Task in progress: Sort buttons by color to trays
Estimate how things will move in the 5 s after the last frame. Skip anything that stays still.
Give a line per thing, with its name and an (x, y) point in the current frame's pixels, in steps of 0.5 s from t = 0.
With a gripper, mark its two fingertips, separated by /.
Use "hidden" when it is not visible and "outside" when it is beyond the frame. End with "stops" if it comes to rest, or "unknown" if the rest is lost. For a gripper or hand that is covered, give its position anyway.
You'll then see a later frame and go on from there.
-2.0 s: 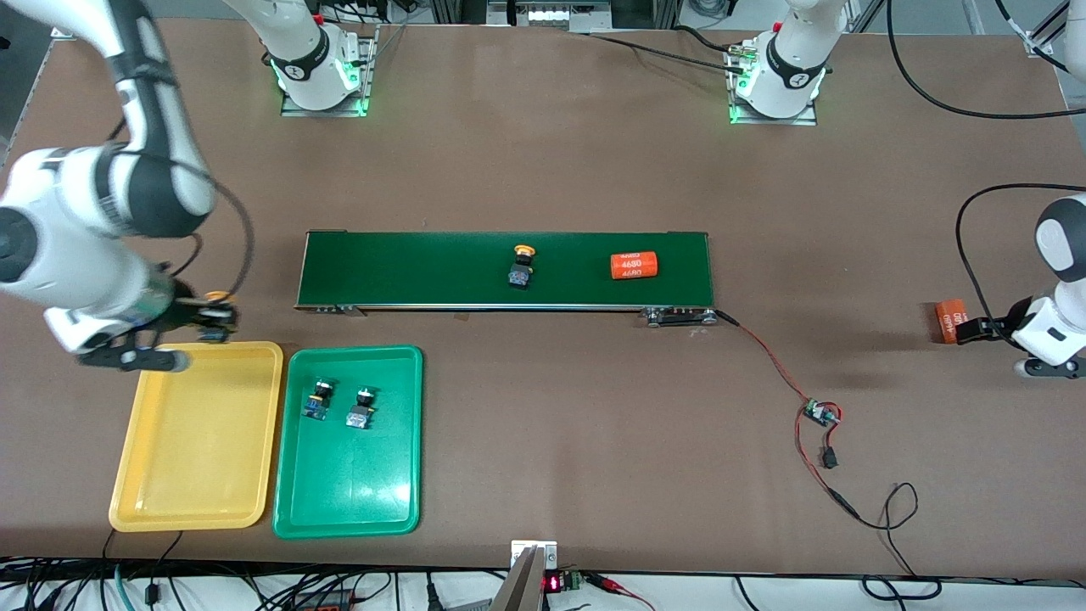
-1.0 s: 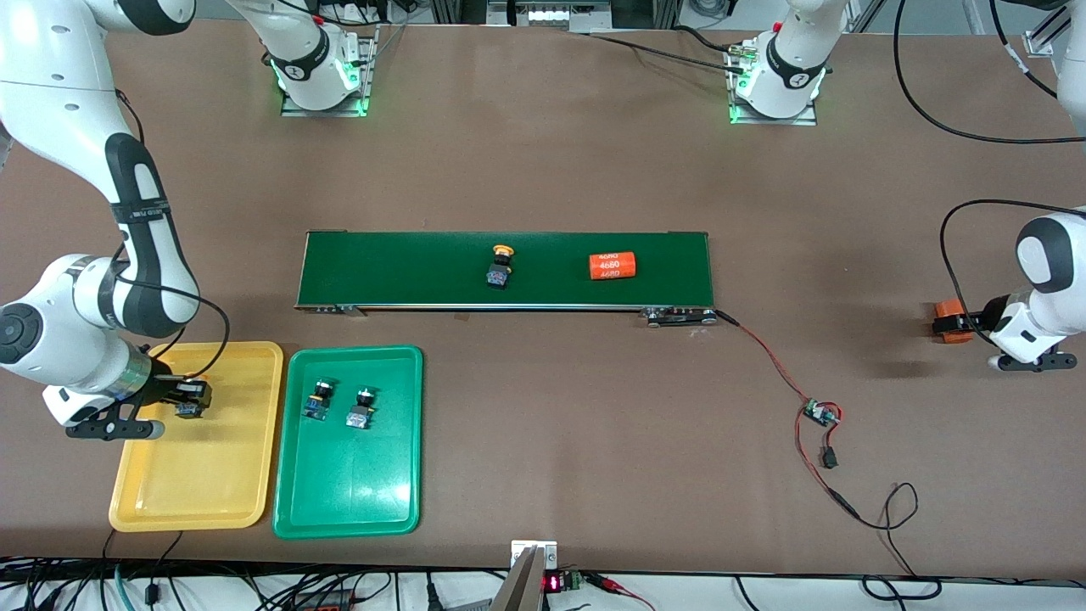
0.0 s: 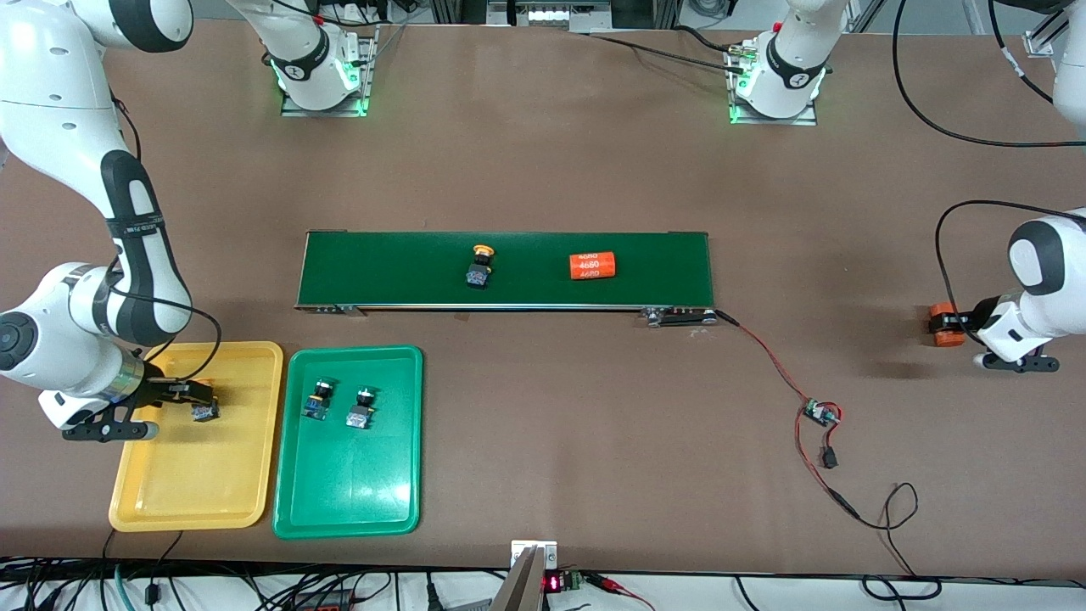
yellow push button: (480, 265) (469, 265) (458, 265) (447, 265) (437, 265) (426, 265) (414, 267) (400, 276) (323, 318) (260, 364) (243, 388)
orange cylinder: (592, 265) (581, 265) (570, 265) (559, 265) (548, 265) (537, 265) (526, 265) (516, 265) (501, 265) (492, 265) (480, 265)
orange cylinder: (945, 324) (843, 333) (773, 312) (712, 285) (665, 263) (658, 257) (651, 261) (640, 265) (627, 261) (616, 260) (606, 263)
robot's left gripper: (930, 328)/(953, 330) (834, 332)/(856, 343) (730, 298)/(743, 320) (677, 255)/(681, 279) (674, 250)/(674, 274) (662, 242)/(661, 272) (694, 262)/(699, 309) (785, 312)/(813, 359) (861, 352)/(919, 373) (944, 343)/(1003, 338) (961, 301)/(1023, 294)
robot's right gripper: (161, 402)/(206, 402) (162, 377)/(210, 376) (166, 316)/(219, 319) (250, 268)/(299, 272) (343, 253)/(390, 256) (371, 262)/(418, 262) (386, 276)/(425, 275) (389, 288)/(408, 289) (306, 333)/(329, 333) (248, 378)/(270, 377) (229, 399)/(250, 398)

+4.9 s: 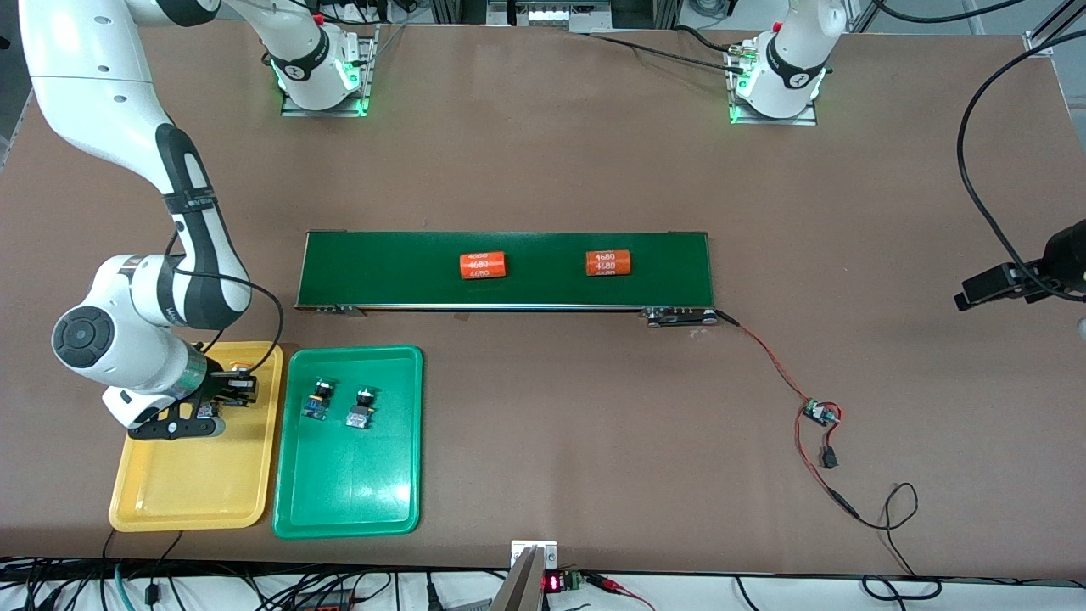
orange cylinder: (482, 265) (471, 265) (461, 265) (451, 265) (440, 265) (428, 265) (417, 265) (406, 265) (396, 265) (387, 265) (377, 265)
orange cylinder: (608, 263) (596, 262) (586, 261) (575, 261) (564, 261) (552, 261) (541, 261) (531, 261) (522, 261) (510, 261) (501, 261)
robot's left gripper: (959, 304)/(1021, 297) (955, 293)/(1015, 282) (977, 282)/(1040, 272) (975, 264)/(1040, 258) (956, 244)/(1021, 240) (957, 245)/(1021, 241) (957, 244)/(1022, 241) (957, 243)/(1021, 239) (944, 244)/(1009, 242) (933, 246)/(998, 245) (928, 235)/(993, 235)
robot's right gripper: (229, 398)/(250, 398) (230, 401)/(255, 400) (214, 400)/(257, 399) (191, 402)/(242, 400) (96, 302)/(160, 300) (58, 188)/(127, 187) (83, 193)/(149, 191) stops

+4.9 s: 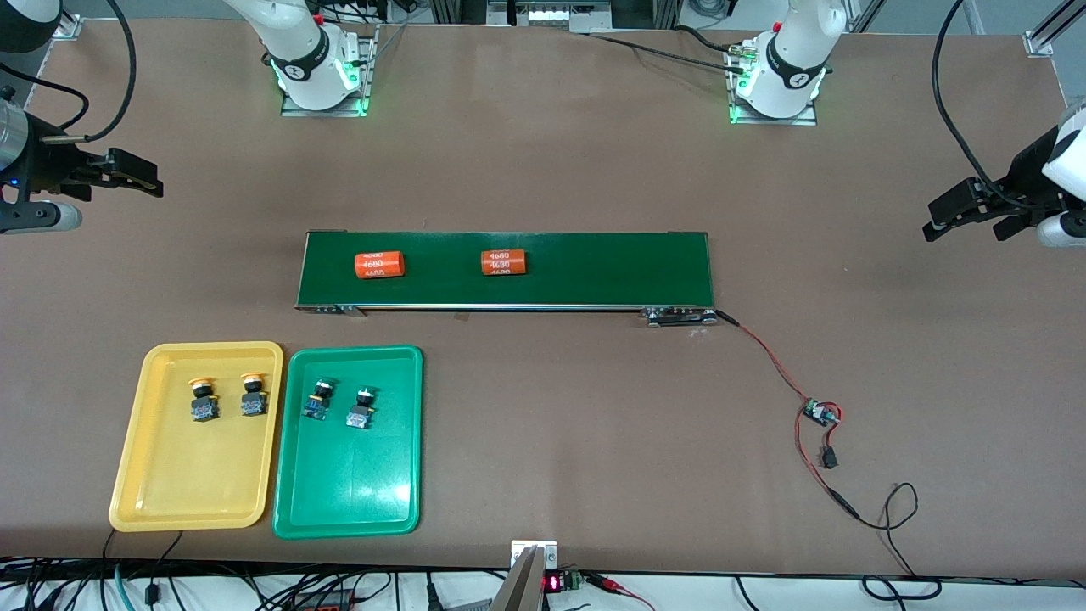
orange cylinder: (378, 265) (369, 265) (359, 265) (349, 265) (340, 265) (329, 265) (319, 265) (308, 265) (295, 265) (263, 284) (243, 297)
orange cylinder: (502, 261) (493, 261) (483, 261) (473, 261) (464, 261) (453, 261) (443, 261) (432, 261) (421, 261) (411, 261) (401, 261)

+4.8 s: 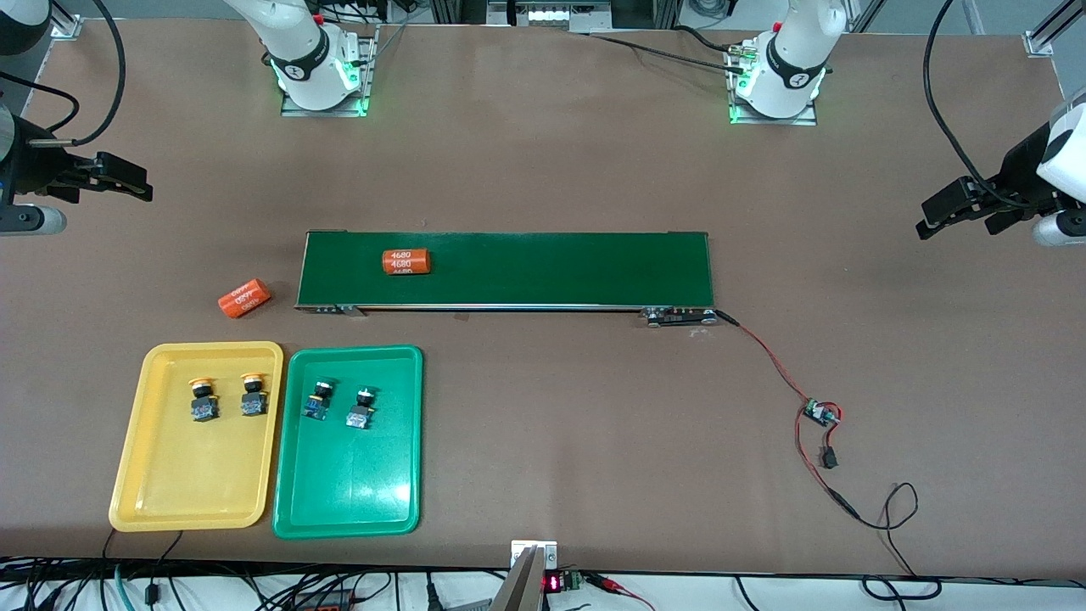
orange cylinder: (406, 261) (396, 261) (386, 261) (375, 261) (365, 261) (355, 261) (346, 261) (335, 261) (325, 260) (315, 258) (304, 257)

